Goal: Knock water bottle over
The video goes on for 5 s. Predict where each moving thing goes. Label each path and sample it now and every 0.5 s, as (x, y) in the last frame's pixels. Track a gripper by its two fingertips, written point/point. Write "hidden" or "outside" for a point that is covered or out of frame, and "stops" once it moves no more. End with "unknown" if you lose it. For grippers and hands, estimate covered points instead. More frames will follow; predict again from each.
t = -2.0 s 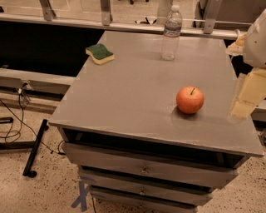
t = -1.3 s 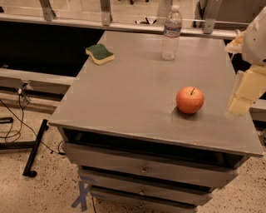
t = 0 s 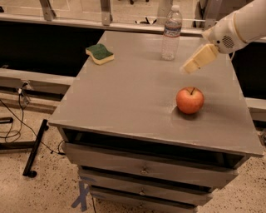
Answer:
clear plastic water bottle: (172, 34) (172, 34) (172, 34) (172, 34) (172, 34) (172, 34) (172, 34) (172, 33) (170, 33) (166, 33) (166, 36)
robot gripper: (182, 72)/(202, 34) (174, 63)/(198, 28) (172, 63)/(197, 27) (166, 55)/(192, 20) (162, 47)/(190, 15) (160, 43)/(185, 15) (159, 39)/(180, 18) (163, 35)/(173, 22) (161, 34)/(169, 22) (158, 35)/(167, 21) (158, 39)/(165, 22)

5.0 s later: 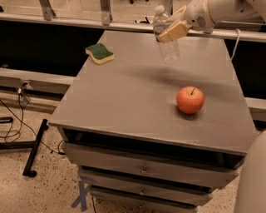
clear plastic water bottle: (166, 36) (170, 46) (169, 55) (165, 65) (160, 72) (156, 75) (153, 79) (157, 81) (159, 82) (162, 86) (167, 91)
robot gripper: (158, 39)/(165, 22) (163, 51)/(165, 30) (163, 62)/(160, 40) (160, 73)/(153, 52) (157, 81)/(147, 62) (154, 84)/(142, 65) (151, 89)/(138, 71) (160, 98)/(133, 63) (163, 101)/(131, 60) (164, 95)/(140, 51) (165, 87)/(154, 39)

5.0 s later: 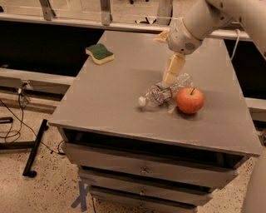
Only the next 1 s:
robot gripper: (165, 87)/(154, 39) (169, 74)/(173, 28) (177, 59)/(196, 17)

